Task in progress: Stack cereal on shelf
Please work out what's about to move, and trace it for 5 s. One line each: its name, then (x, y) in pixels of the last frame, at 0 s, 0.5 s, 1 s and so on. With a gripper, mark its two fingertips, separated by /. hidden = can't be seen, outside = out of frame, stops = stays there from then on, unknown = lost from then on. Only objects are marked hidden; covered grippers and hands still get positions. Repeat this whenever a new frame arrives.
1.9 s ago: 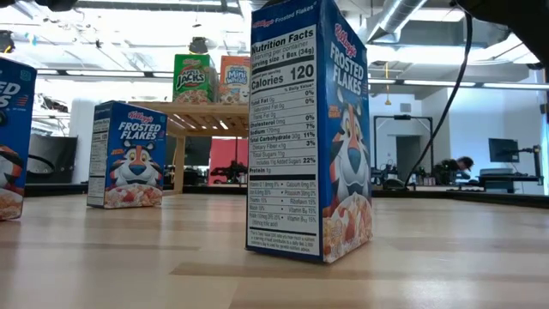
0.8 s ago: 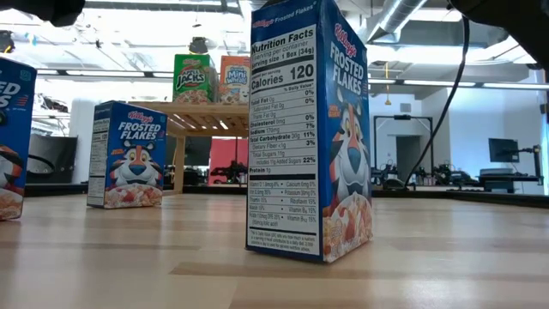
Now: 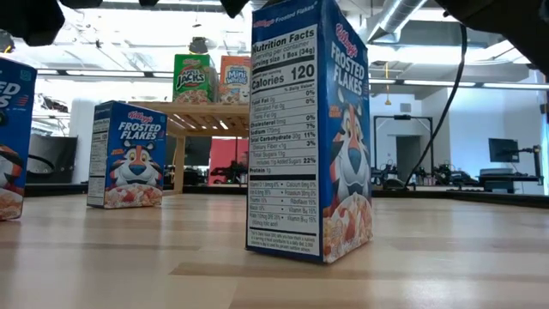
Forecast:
robot's left gripper: outside outside outside outside outside outside (1, 33)/outside (31, 22)/outside outside outside outside
robot's right gripper: outside outside outside outside outside outside outside outside (266, 18)/(267, 28) (288, 21)/(288, 30) (308, 29)/(307, 39)

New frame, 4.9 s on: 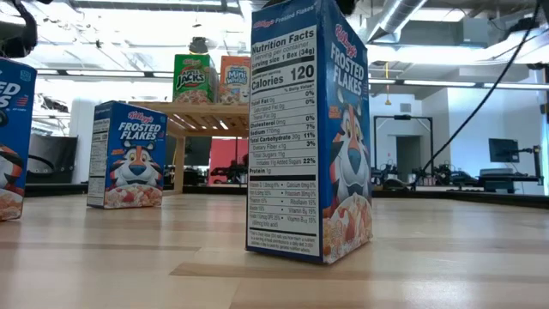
robot's right gripper: (309, 23)/(309, 32) (311, 22)/(313, 30) (281, 50)/(283, 57) (277, 65)/(279, 71) (278, 65)/(280, 71) (277, 64)/(280, 72) (282, 59)/(284, 67) (281, 58)/(285, 67) (296, 30)/(298, 41) (341, 5)/(342, 16) (324, 52)/(324, 52)

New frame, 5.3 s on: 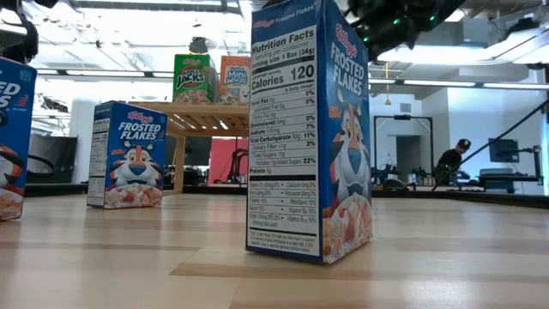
robot's right gripper: (304, 82)/(304, 83) (293, 90)/(294, 91) (335, 27)/(335, 28) outside outside outside outside outside/(328, 32) outside/(303, 45) (367, 39)/(293, 95) (348, 61)/(305, 93)

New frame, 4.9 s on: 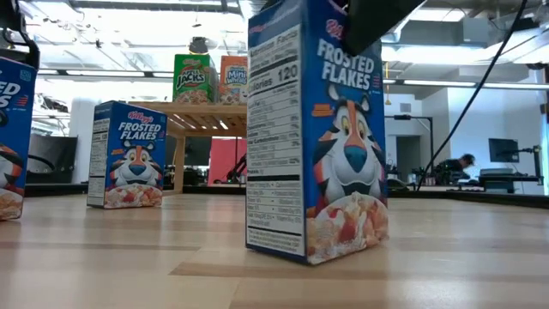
blue Frosted Flakes box: (315, 128) (304, 127) (318, 104) (331, 80) (337, 69) (331, 78) (325, 86) (322, 89) stops
robot's right gripper: (353, 59)/(302, 93) (319, 68)/(300, 88) outside/(314, 16) (350, 19)/(352, 22) (334, 61)/(334, 62) (321, 81)/(320, 83) (325, 83)/(323, 85) (321, 82)/(320, 84) (316, 78)/(315, 83) (313, 72)/(313, 75) (334, 45)/(334, 48)

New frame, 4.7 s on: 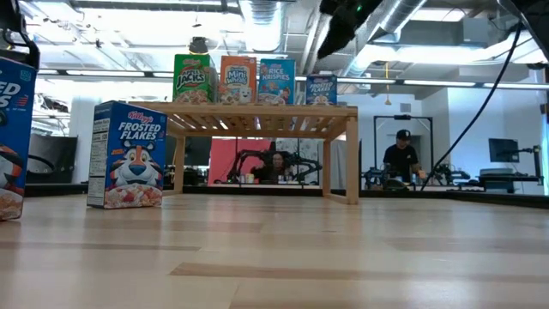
blue Frosted Flakes box: (127, 155) (127, 155) (127, 155) (127, 155) (127, 155) (127, 155) (127, 155) (127, 155) (131, 154) (129, 155) (102, 153)
robot's right gripper: (314, 58)/(315, 62) (345, 44)/(345, 47) (347, 92)/(347, 92) (325, 107)/(325, 107) (331, 69)/(331, 70) outside/(277, 3) (192, 4)/(191, 24) (127, 59)/(136, 68) (153, 107)/(159, 111) (154, 112)/(166, 118) (142, 102)/(153, 110)

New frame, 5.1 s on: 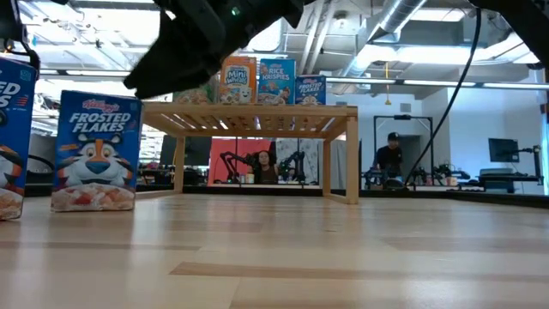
blue Frosted Flakes box: (97, 152) (97, 152) (97, 152) (97, 152) (96, 152) (85, 151) (79, 150) (81, 150) (83, 150) (96, 129) (208, 31)
robot's right gripper: (134, 93)/(146, 104) (128, 77)/(147, 93) (148, 72)/(157, 95) (321, 113)/(316, 135) (202, 125)/(206, 141) (125, 133)/(135, 145) (113, 133)/(120, 137) (101, 118)/(103, 117) (96, 126)/(97, 125) (99, 122)/(102, 127) (197, 4)/(196, 15)

